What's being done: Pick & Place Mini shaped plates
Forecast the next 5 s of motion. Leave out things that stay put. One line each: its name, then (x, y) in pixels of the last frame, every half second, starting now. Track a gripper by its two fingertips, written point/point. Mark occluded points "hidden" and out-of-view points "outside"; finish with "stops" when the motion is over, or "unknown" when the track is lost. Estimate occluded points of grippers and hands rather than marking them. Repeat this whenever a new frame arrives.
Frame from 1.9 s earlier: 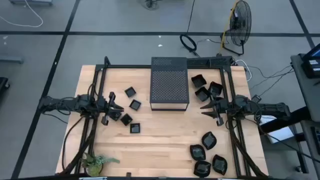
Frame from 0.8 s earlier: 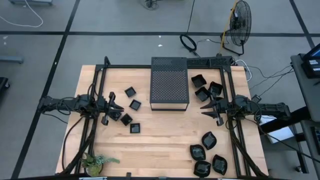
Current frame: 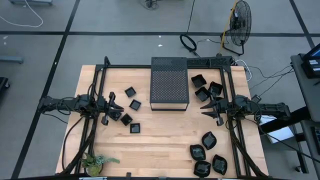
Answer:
robot's right gripper: (201, 112)/(201, 109) (201, 112)/(201, 109) (201, 112)/(201, 109) (204, 110)/(203, 106) (207, 103)/(206, 100) (206, 89)/(207, 87) (207, 82)/(214, 78) (216, 87)/(224, 86) (215, 90)/(223, 89) (215, 88)/(222, 88) (215, 87)/(221, 88)

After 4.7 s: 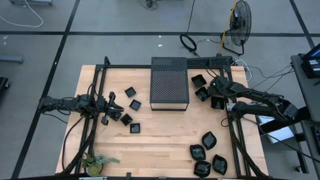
black wavy square bowl: (215, 89) (215, 89) (214, 89) (210, 82) (207, 76) (199, 68) (187, 63) (183, 63) (178, 64) stops
robot's right gripper: (214, 87)/(222, 88) (216, 87)/(220, 87) (218, 87)/(218, 87) (217, 82)/(217, 82) (216, 75)/(216, 75) (208, 63)/(208, 63) (190, 56)/(190, 56) (182, 59)/(182, 59) (184, 60)/(184, 59) (184, 59)/(186, 58) (198, 61)/(201, 60)

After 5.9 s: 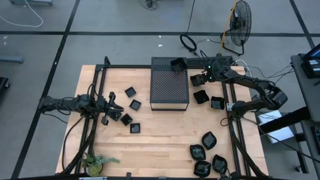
black wavy square bowl: (198, 80) (198, 80) (198, 80) (198, 80) (198, 80) (198, 80) (198, 80) (196, 79) (195, 71) (193, 61) (186, 52)
robot's right gripper: (201, 75)/(205, 75) (202, 78)/(205, 77) (201, 78)/(205, 77) (200, 78)/(204, 78) (200, 78)/(204, 78) (202, 78)/(203, 78) (202, 78)/(202, 78) (202, 78)/(202, 78) (201, 70)/(201, 70) (200, 58)/(200, 58) (195, 51)/(195, 51)

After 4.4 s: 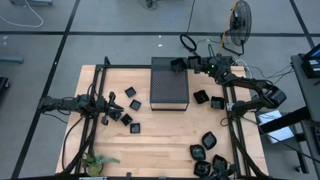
black wavy square bowl: (194, 62) (187, 54) (183, 50) (180, 54) (179, 59) (178, 63) stops
robot's right gripper: (201, 61)/(201, 61) (196, 52)/(196, 52) (184, 47)/(184, 47) (187, 52)/(187, 52) (186, 57)/(186, 57) (186, 60)/(186, 60) (186, 60)/(186, 60) (186, 60)/(186, 60) (185, 59)/(186, 58) (178, 69)/(179, 67) (188, 96)/(190, 93)

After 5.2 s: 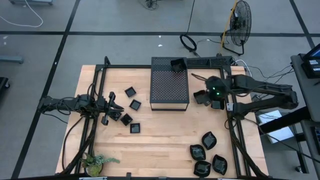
black wavy square bowl: (218, 103) (218, 103) (218, 103) (218, 103) (218, 103) hidden hidden (205, 96) (201, 89) (198, 73) (187, 59)
robot's right gripper: (204, 95)/(208, 92) (207, 100)/(211, 98) (210, 105)/(213, 104) (207, 106)/(211, 104) (207, 106)/(210, 105) (208, 105)/(208, 105) (208, 104)/(208, 104) (204, 100)/(204, 100) (202, 93)/(202, 93) (200, 76)/(201, 76) (187, 66)/(187, 66)

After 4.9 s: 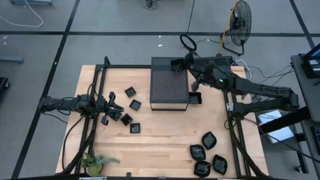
black wavy square bowl: (189, 58) (179, 61) (177, 63) stops
robot's right gripper: (191, 68)/(191, 68) (178, 63)/(178, 63) (180, 66)/(180, 66) (179, 67)/(180, 67) (179, 67)/(180, 67) (185, 76)/(187, 74) (198, 88)/(202, 84) (199, 94)/(203, 91) (198, 95)/(201, 93) stops

